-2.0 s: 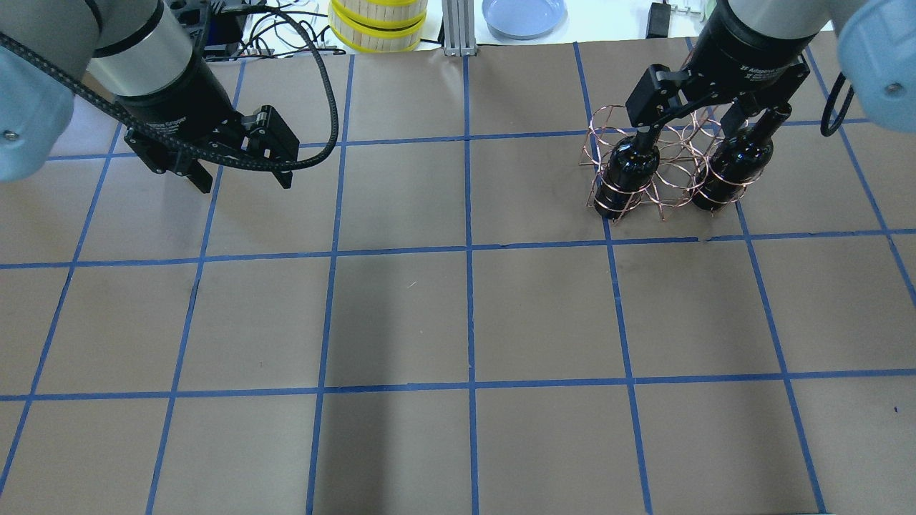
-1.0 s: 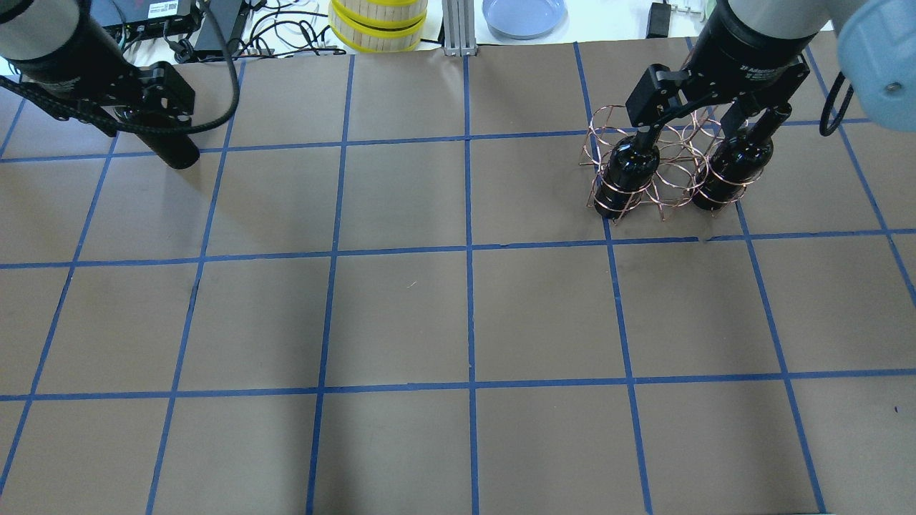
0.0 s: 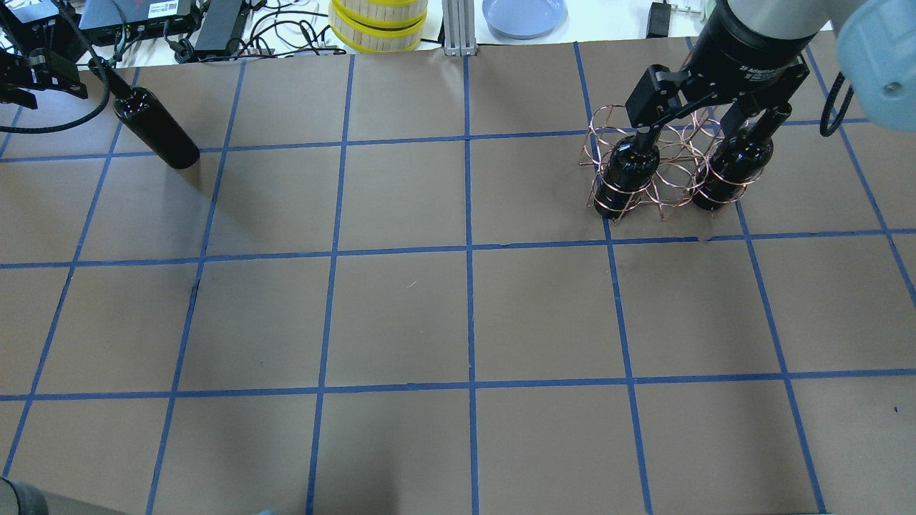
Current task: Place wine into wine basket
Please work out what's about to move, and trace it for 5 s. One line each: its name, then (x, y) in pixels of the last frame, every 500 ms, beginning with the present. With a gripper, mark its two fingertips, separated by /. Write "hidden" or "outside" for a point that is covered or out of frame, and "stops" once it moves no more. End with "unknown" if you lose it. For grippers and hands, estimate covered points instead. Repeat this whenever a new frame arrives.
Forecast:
dark wine bottle: (153, 126) (153, 126) (153, 126) (153, 126) (153, 126) (153, 126) (153, 126) (153, 126) (154, 125) (164, 114) (229, 118)
robot's left gripper: (38, 103)/(85, 92) (66, 106)/(110, 97) (88, 92)/(132, 87) (83, 84)/(127, 79) (86, 80)/(129, 76) (88, 78)/(129, 74) (94, 77)/(130, 73) (106, 76)/(124, 74) (106, 77)/(124, 75) (114, 61)/(134, 58) (182, 62)/(203, 59)

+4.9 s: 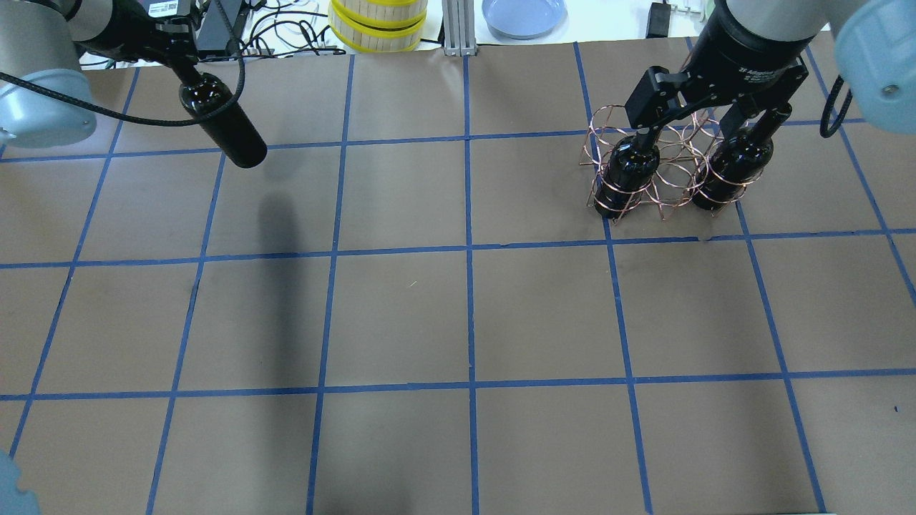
dark wine bottle: (220, 116) (300, 140) (372, 178) (390, 200) (403, 213) (408, 218) (404, 220) (401, 222) (401, 224) stops
robot's left gripper: (173, 61)/(194, 59) (259, 84)/(281, 80) (342, 128)/(364, 126) (364, 157)/(386, 155) (381, 168)/(403, 165) (386, 171)/(407, 169) (380, 173)/(401, 171) (379, 175)/(400, 173) (379, 177)/(400, 175) stops

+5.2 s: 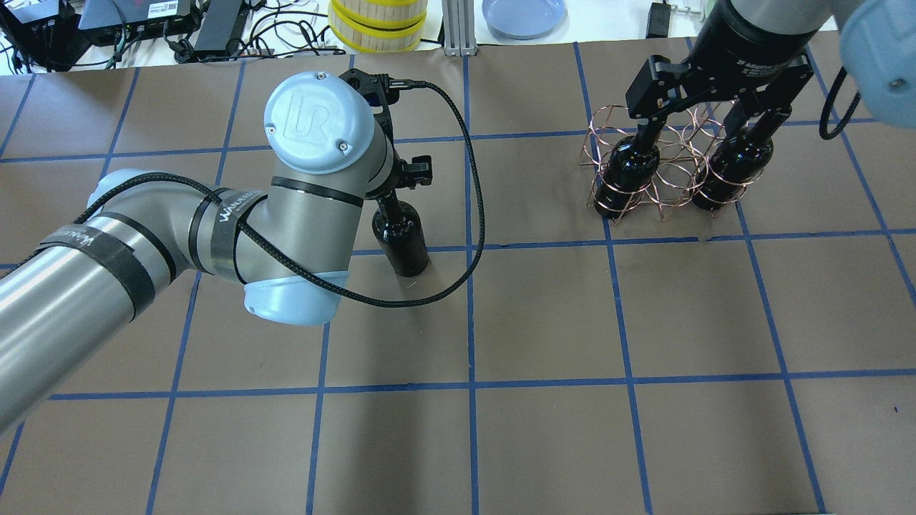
dark wine bottle: (399, 232) (399, 232) (399, 232) (399, 232) (399, 232) (399, 232) (399, 232) (399, 232) (400, 232) (397, 230) (428, 221)
robot's left gripper: (365, 185)/(411, 180) (342, 176)/(406, 171) (257, 144)/(330, 131) (186, 154)/(264, 139) (163, 166)/(243, 159) (157, 145)/(236, 143) stops
robot's right gripper: (643, 133)/(723, 130) (586, 131)/(665, 132) (529, 129)/(604, 138) (473, 124)/(544, 135) (425, 122)/(491, 138) (387, 140)/(449, 156) (371, 159)/(428, 173) (370, 181)/(423, 192) (377, 191)/(417, 199) (382, 194)/(403, 198) (384, 183)/(406, 187)

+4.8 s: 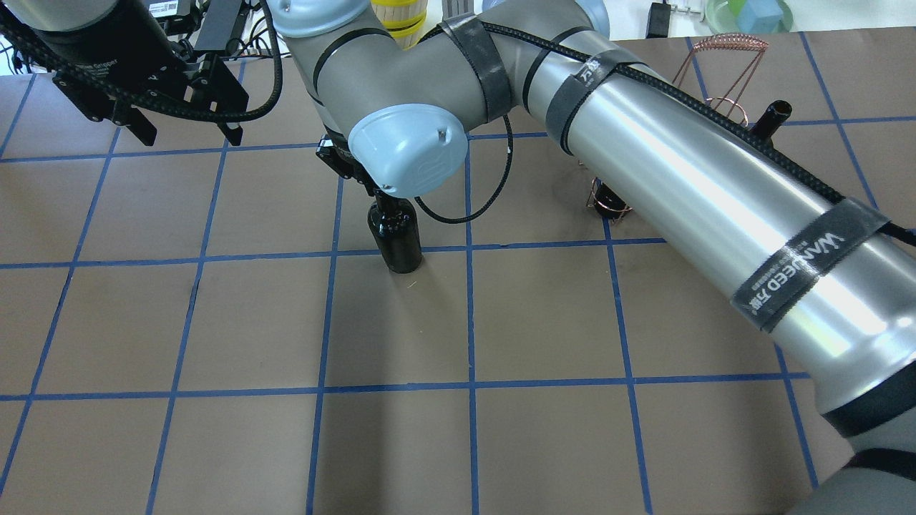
dark wine bottle: (394, 229) (482, 208) (571, 187) (653, 165) (694, 135) (707, 108) (708, 105) (700, 118) (696, 119) (702, 117) (699, 125)
robot's right gripper: (380, 191)/(402, 195) (415, 162)/(439, 166) (535, 129)/(563, 130) (668, 103)/(699, 101) (726, 65)/(756, 62) (737, 39)/(767, 35) (736, 44)/(764, 39) (718, 64)/(744, 60) (712, 68)/(737, 63) (722, 61)/(747, 56) (716, 71)/(740, 66)

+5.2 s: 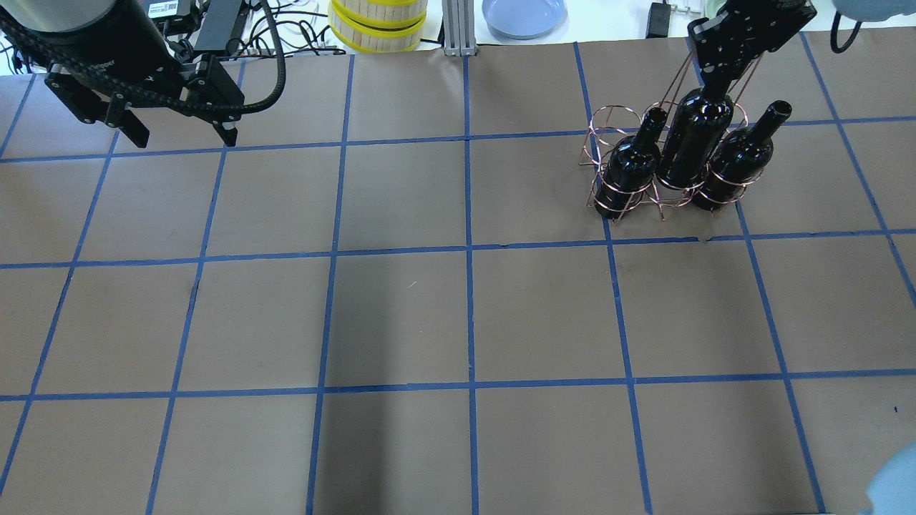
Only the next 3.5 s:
dark wine bottle: (696, 132) (689, 146) (683, 161) stops
robot's left gripper: (150, 142)/(231, 140) (150, 142)/(231, 140) (150, 142)/(231, 140) (150, 143)/(231, 141) (145, 143)/(227, 141) (132, 144)/(216, 142) (135, 145)/(219, 143) (150, 148)/(230, 146)
robot's right gripper: (712, 80)/(735, 74) (703, 102)/(725, 96) (692, 118)/(713, 112) (686, 122)/(718, 114) (695, 97)/(763, 78) (694, 113)/(779, 99) (636, 146)/(724, 138) (630, 135)/(718, 129)

